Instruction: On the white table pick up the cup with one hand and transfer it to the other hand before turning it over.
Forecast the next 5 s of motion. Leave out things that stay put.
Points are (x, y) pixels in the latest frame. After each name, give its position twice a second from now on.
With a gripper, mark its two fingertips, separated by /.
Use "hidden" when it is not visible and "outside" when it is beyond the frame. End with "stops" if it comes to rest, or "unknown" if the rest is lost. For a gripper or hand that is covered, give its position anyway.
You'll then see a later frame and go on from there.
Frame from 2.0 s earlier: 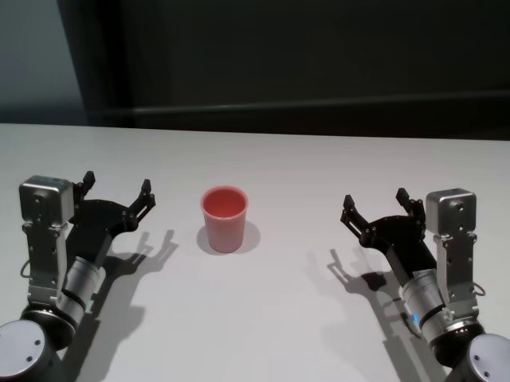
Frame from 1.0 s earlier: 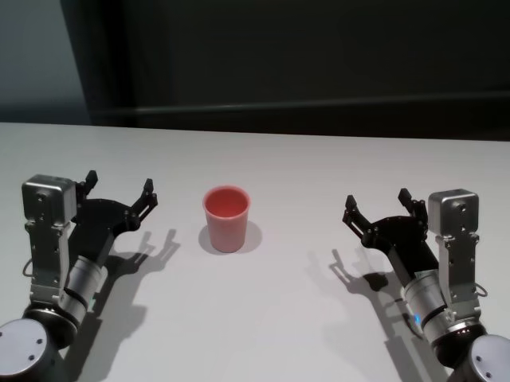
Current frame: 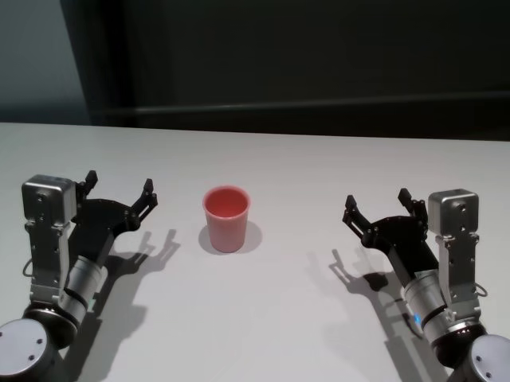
robot's left gripper: (93, 175)/(145, 182) (93, 175)/(145, 182) (93, 175)/(145, 182) (93, 175)/(145, 182) (93, 175)/(145, 182) (93, 175)/(145, 182) (93, 175)/(145, 182) (94, 172)/(146, 181) (94, 161)/(145, 175) (101, 147)/(149, 174) (130, 147)/(167, 189)

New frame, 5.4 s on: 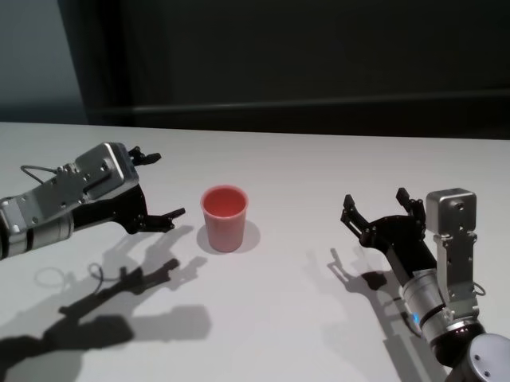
robot's left gripper: (159, 156)/(183, 206) (186, 167)/(195, 221) (206, 179)/(204, 233) (218, 187)/(210, 239) (226, 195)/(211, 244) (230, 202)/(211, 249) (233, 206)/(212, 252) (232, 213)/(212, 256) (230, 226)/(215, 255) (225, 234)/(218, 248) (223, 233)/(221, 237)

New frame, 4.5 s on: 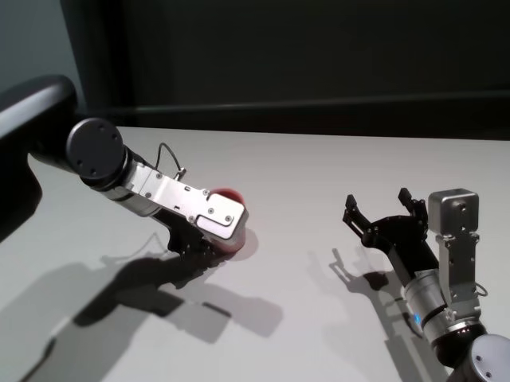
pink plastic cup: (225, 220) (228, 216) (232, 197) (244, 160) (249, 130) (262, 97) (279, 88) (295, 79) (303, 79) (304, 86) (305, 85)
robot's left gripper: (225, 234)/(218, 248) (223, 233)/(221, 237) (232, 211)/(232, 215) (246, 181)/(246, 185) (257, 147)/(258, 150) (270, 116)/(272, 120) (288, 102)/(290, 105) (305, 94)/(307, 98) (313, 96)/(315, 99) (314, 101)/(316, 104) (314, 101)/(316, 104)

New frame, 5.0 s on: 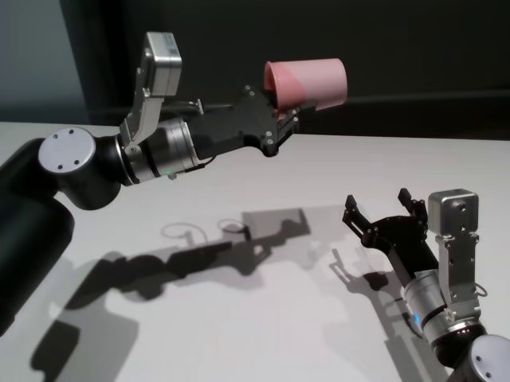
robot's right gripper: (350, 196)/(400, 191) (349, 196)/(399, 190) (343, 191)/(392, 186) (336, 180)/(379, 181) (339, 159)/(367, 169) (345, 132)/(357, 148) (346, 110)/(350, 127) (354, 93)/(352, 111) (352, 82)/(347, 101) (350, 75)/(342, 95) (351, 69)/(340, 90)

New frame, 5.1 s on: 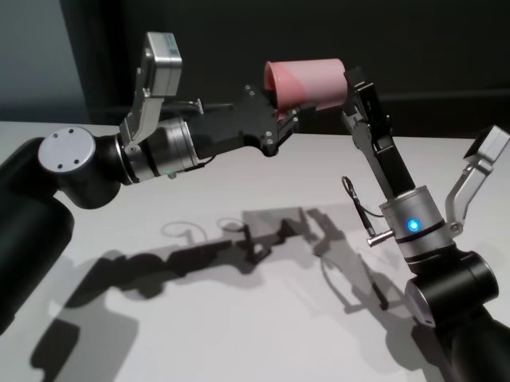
robot's right gripper: (350, 69)/(339, 89) (343, 66)/(331, 87) (334, 65)/(322, 85) (327, 64)/(315, 85) (325, 63)/(314, 83) stops

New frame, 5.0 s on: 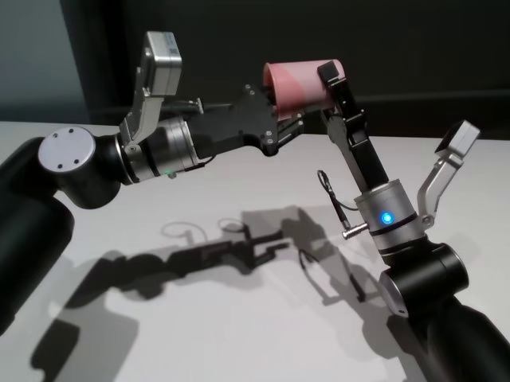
pink plastic cup: (304, 88) (304, 89) (302, 89) (303, 89) (303, 88) (303, 87) (303, 90) (302, 88) (303, 89) (303, 92) (296, 103)
robot's left gripper: (315, 95)/(320, 107) (307, 88)/(321, 119) (286, 91)/(306, 135) (258, 100)/(283, 145) (211, 105)/(246, 144) (163, 118)/(207, 146) (128, 143)/(177, 163) (104, 170)/(155, 181) (99, 178)/(149, 186) stops
robot's right gripper: (324, 65)/(315, 80) (323, 65)/(315, 80) (324, 64)/(315, 80) (324, 64)/(315, 80) (324, 64)/(315, 80) (324, 64)/(315, 80) (324, 64)/(315, 80) (324, 64)/(315, 80) (324, 64)/(315, 80) (320, 68)/(314, 82) (296, 90)/(301, 99)

